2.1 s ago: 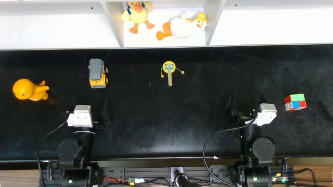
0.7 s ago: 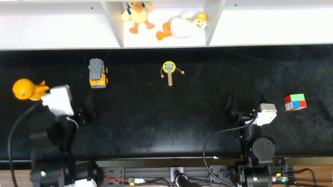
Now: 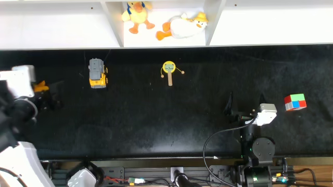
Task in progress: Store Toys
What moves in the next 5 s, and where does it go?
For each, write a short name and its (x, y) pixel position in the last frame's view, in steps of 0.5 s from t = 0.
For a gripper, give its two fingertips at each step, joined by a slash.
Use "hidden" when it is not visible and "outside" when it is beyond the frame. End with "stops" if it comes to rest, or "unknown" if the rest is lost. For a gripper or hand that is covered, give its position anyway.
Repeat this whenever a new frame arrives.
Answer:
yellow rubber duck toy: (30, 90) (30, 90) (30, 90) (30, 90) (30, 90) (30, 90) (30, 90) (29, 90) (27, 87) (27, 71) (27, 54)
robot's left gripper: (33, 86)/(61, 83) (5, 103)/(36, 100) outside/(28, 96) (11, 97)/(40, 95) (9, 94)/(36, 92) (8, 93)/(35, 90) (10, 91)/(36, 87) (21, 89)/(24, 88) (19, 87)/(22, 86) (17, 80)/(19, 79) (18, 60)/(20, 59)

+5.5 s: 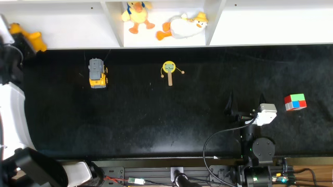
yellow rubber duck toy: (28, 38) (33, 31) (39, 32) (39, 40) (38, 48) (41, 48) (43, 38) (40, 34) (34, 35) (30, 35) (31, 32)
robot's left gripper: (19, 36)/(21, 35) (25, 28)/(27, 27) (28, 29)/(31, 28) (31, 38)/(33, 37) (27, 52)/(29, 51) (32, 48)/(34, 47) (35, 36)/(37, 35) (33, 34)/(35, 33) (21, 37)/(23, 36) (21, 33)/(23, 32) (23, 29)/(25, 29)

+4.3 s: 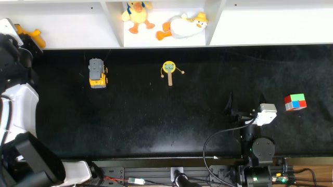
yellow rubber duck toy: (29, 36) (30, 33) (30, 31) stops
robot's left gripper: (20, 36)/(22, 35) (22, 29)/(24, 28) (25, 28)/(29, 27) (16, 31)/(43, 22) (15, 29)/(42, 21) (15, 32)/(42, 23) (10, 33)/(39, 24) (12, 50)/(41, 39) (59, 79)/(85, 73) (83, 86)/(108, 84) (87, 81)/(111, 78)

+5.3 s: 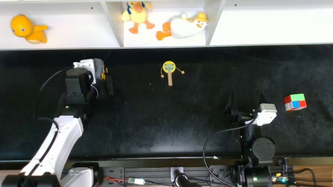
grey and yellow toy truck: (98, 74) (98, 74) (96, 75) (95, 76) (90, 62) (86, 43) (88, 32) (90, 25) stops
robot's left gripper: (85, 80)/(109, 77) (86, 77)/(106, 74) (91, 75)/(100, 74) (88, 79)/(97, 78) (81, 72)/(90, 71) (78, 47)/(87, 45) (81, 28)/(91, 26) (84, 28)/(93, 26) (77, 30)/(103, 26) (76, 43)/(103, 41) (68, 79)/(96, 74)

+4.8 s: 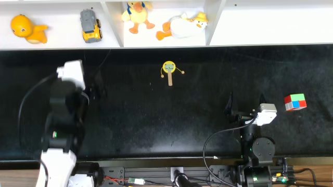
robot's left gripper: (71, 75)/(99, 71) (71, 92)/(98, 89) (77, 96)/(105, 96) stops
robot's right gripper: (234, 92)/(262, 94) (234, 92)/(262, 94) (234, 92)/(262, 94) (234, 92)/(262, 94) (223, 95)/(249, 98) (200, 98)/(228, 100) (174, 92)/(200, 90) (163, 86)/(187, 82) (161, 79)/(184, 76) (164, 74)/(188, 74) (159, 81)/(182, 79)

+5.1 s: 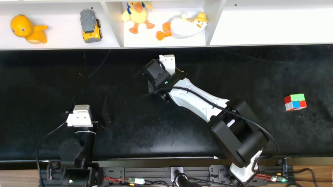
yellow rattle drum with wooden handle: (170, 72) hidden hidden hidden hidden (237, 39) (233, 28) (233, 25) stops
robot's right gripper: (158, 81)/(181, 79) (166, 81)/(171, 80) (171, 84)/(174, 83) (202, 86)/(204, 86) (243, 80)/(246, 81) (241, 54)/(244, 54) (235, 36)/(238, 35) (229, 37)/(241, 34) (226, 42)/(253, 35) (234, 81)/(262, 75) (231, 81)/(259, 76)

